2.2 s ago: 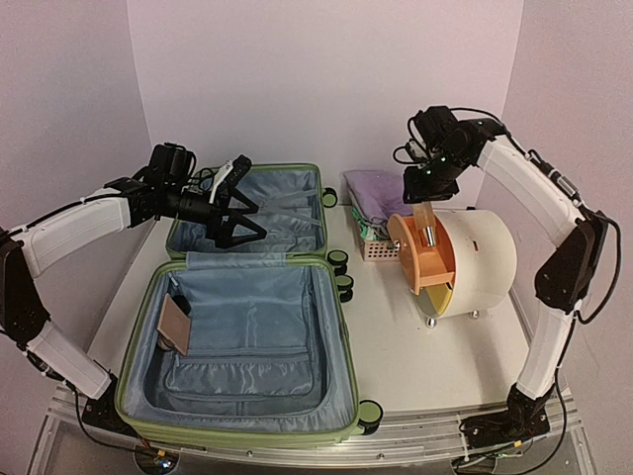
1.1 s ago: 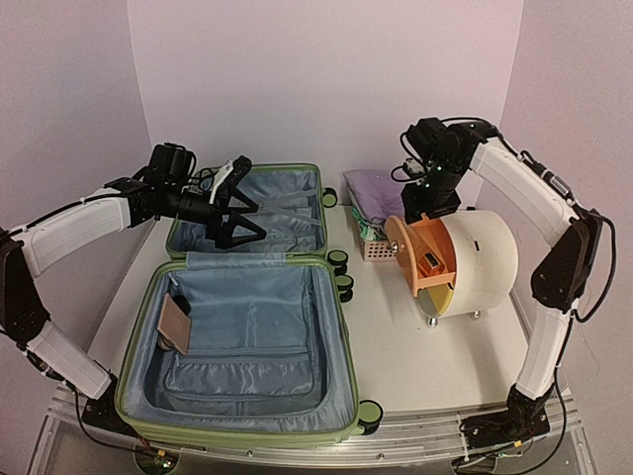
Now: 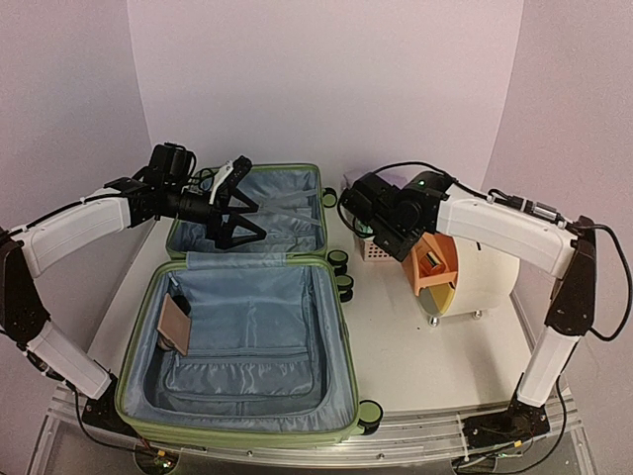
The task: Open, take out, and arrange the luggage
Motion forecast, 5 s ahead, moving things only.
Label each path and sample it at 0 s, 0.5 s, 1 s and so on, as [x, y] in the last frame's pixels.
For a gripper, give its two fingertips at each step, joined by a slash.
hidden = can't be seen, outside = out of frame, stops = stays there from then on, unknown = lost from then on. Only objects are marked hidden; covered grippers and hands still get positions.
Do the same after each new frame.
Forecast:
frosted bottle with silver cap: [431, 261] [448, 258] hidden hidden hidden hidden hidden hidden hidden hidden hidden
round cream cosmetics organizer: [465, 264] [477, 262] [480, 263] [482, 263] [484, 263] [484, 263] [484, 263] [479, 262] [475, 260] stops
orange drawer: [424, 252] [441, 249] [453, 247] [457, 247] [459, 246] [459, 246] [459, 246] [454, 246] [449, 245] stops
yellow drawer: [433, 273] [444, 269] [448, 268] [452, 269] [454, 269] [454, 269] [454, 269] [441, 268] [432, 266] [426, 264] [426, 264]
grey-green drawer: [423, 288] [435, 284] [438, 284] [441, 285] [443, 285] [443, 285] [443, 285] hidden hidden hidden hidden
robot's left gripper: [257, 208]/[264, 235] [257, 208]/[264, 235] [257, 208]/[264, 235] [258, 210]/[264, 236] [258, 214]/[264, 241] [258, 214]/[264, 241] [259, 212]/[266, 238] [259, 212]/[265, 239] [259, 214]/[265, 240] [228, 273]/[213, 310] [192, 282]/[200, 309]
robot's right gripper: [400, 239]/[420, 212] [418, 234]/[438, 209] [458, 233]/[479, 211] [410, 263]/[421, 233] [431, 272]/[430, 240] [447, 280]/[443, 250] [447, 268]/[446, 257] [426, 267]/[425, 259] [403, 265]/[402, 256] [370, 253]/[380, 213] [322, 249]/[342, 210]

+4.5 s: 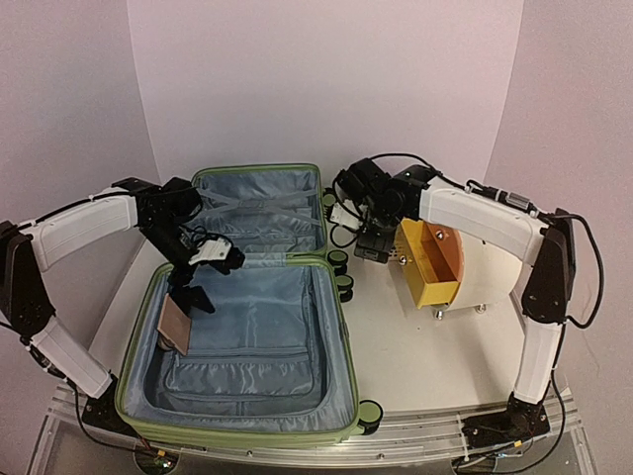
square pink makeup palette: [174, 325] [174, 325] [175, 329] [177, 336] [175, 342] [180, 339] [192, 325] [210, 295] [247, 206] [255, 182] [280, 183]
robot's left gripper: [228, 273]/[213, 310] [192, 282]/[200, 309] [168, 293]/[182, 303] [178, 308]/[190, 316] [177, 327]/[187, 340] [176, 332]/[184, 350] [192, 351]/[194, 356] [222, 302]/[223, 304] [262, 188]/[262, 190] [268, 166]/[267, 168] [267, 158]/[267, 177]
robot's right gripper: [369, 253]/[380, 213] [322, 249]/[342, 210] [312, 262]/[331, 222] [312, 261]/[331, 222] [313, 261]/[332, 221] [313, 262]/[331, 222] [295, 263]/[316, 224] [283, 261]/[306, 224] [285, 186]/[317, 167] [264, 185]/[276, 176] [280, 185]/[283, 184]

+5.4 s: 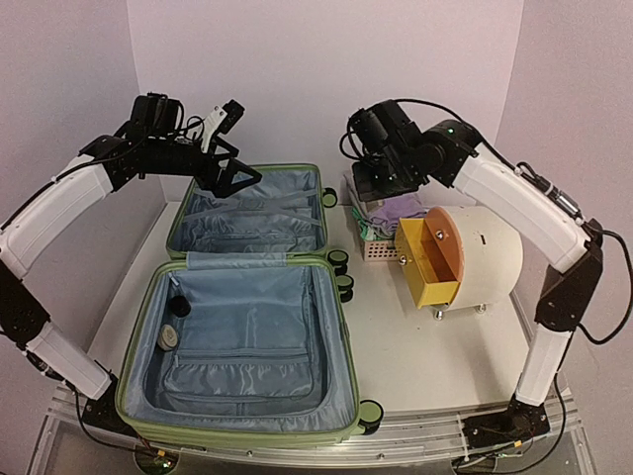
yellow drawer: [426, 264] [426, 264] [426, 264] [426, 264] [426, 264] [427, 264] [430, 264] [436, 264] stops
square pink makeup palette: [366, 195] [419, 238] [425, 252] [429, 261] [430, 266] [432, 267] [437, 267] hidden hidden hidden hidden
robot's left gripper: [238, 154]/[260, 178] [237, 160]/[259, 184] [238, 166]/[260, 190] [237, 169]/[259, 193] [237, 170]/[259, 194] [238, 173]/[259, 198] stops
robot's right gripper: [369, 185]/[374, 184] [408, 225]/[412, 222] [419, 241]/[423, 238] [418, 251]/[430, 243] [407, 236]/[425, 227] [382, 263]/[392, 258] [400, 264]/[410, 258] [423, 259]/[433, 252] [410, 269]/[421, 254] [416, 293]/[418, 269] [423, 292]/[422, 270]

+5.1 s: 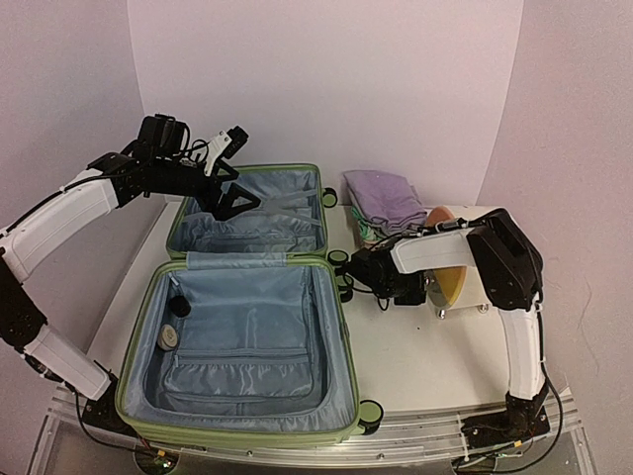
grey-green drawer: [431, 281] [431, 281] [424, 278] [418, 277] [414, 276] stops
robot's left gripper: [238, 176]/[258, 203] [238, 176]/[258, 203] [238, 176]/[258, 203] [238, 176]/[258, 203] [238, 184]/[257, 211] [237, 189]/[257, 216] [237, 190]/[256, 217] [237, 190]/[256, 218] [237, 190]/[257, 218] [238, 193]/[255, 223] [203, 306]/[184, 343]
robot's right gripper: [424, 291]/[423, 271] [426, 284]/[425, 276] [412, 282]/[412, 275] [398, 281]/[399, 274] [380, 286]/[387, 266] [391, 247]/[399, 244] [407, 274]/[410, 273] [417, 273]/[419, 273] [414, 290]/[429, 286] [408, 289]/[430, 285] [390, 254]/[427, 249]

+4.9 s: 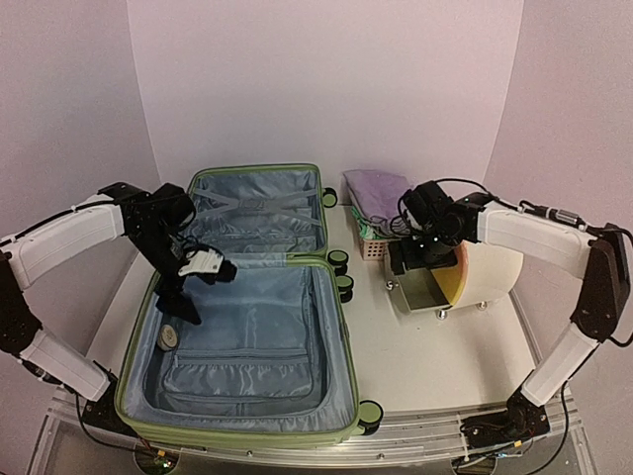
cream jar with black lid: [167, 337] hidden hidden hidden hidden [253, 207] [257, 193] [261, 176] [264, 165] [272, 170] [284, 177]
robot's left gripper: [213, 283]/[200, 322] [180, 336]/[152, 366] [184, 334]/[160, 363] [178, 336]/[161, 358] [210, 303]/[200, 325] [270, 221]/[274, 224] [276, 182]/[272, 170] [275, 168]/[274, 154] [275, 165]/[274, 151] [275, 164]/[274, 151] [264, 167]/[274, 152]
robot's right gripper: [393, 267]/[430, 262] [387, 247]/[424, 241] [386, 252]/[423, 245] [384, 252]/[420, 246] [378, 251]/[413, 245] [347, 194]/[373, 191] [295, 196]/[325, 169] [261, 178]/[296, 151] [244, 180]/[276, 154] [252, 174]/[274, 156] [275, 185]/[299, 171]

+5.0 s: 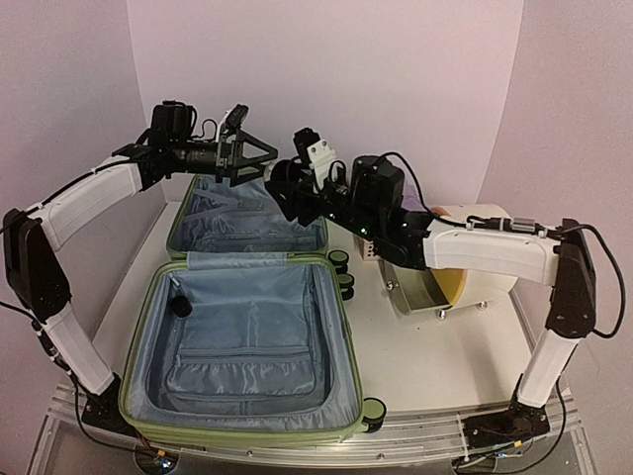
cream jar with black lid: [279, 174] [366, 232] [410, 269] [410, 277] [406, 287] stops
round black compact: [181, 306] [181, 306] [181, 306] [181, 306] [181, 306] [181, 306] hidden hidden [204, 290] [252, 235] [255, 222]
robot's left gripper: [266, 170]/[275, 154] [244, 183]/[264, 177] [243, 184]/[263, 179] [243, 184]/[262, 179] [240, 201]/[254, 218] [200, 286]/[188, 320] [192, 295]/[179, 321] [188, 300]/[180, 318] [203, 286]/[201, 301] [250, 222]/[258, 226] [243, 216]/[254, 207]
robot's right gripper: [270, 184]/[295, 169] [383, 237]/[409, 234] [399, 273]/[424, 267] [398, 275]/[423, 270] [395, 273]/[423, 267] [384, 243]/[413, 238] [382, 244]/[411, 238] [377, 245]/[407, 239] [374, 244]/[403, 239] [335, 193]/[364, 192] [250, 210]/[284, 213]

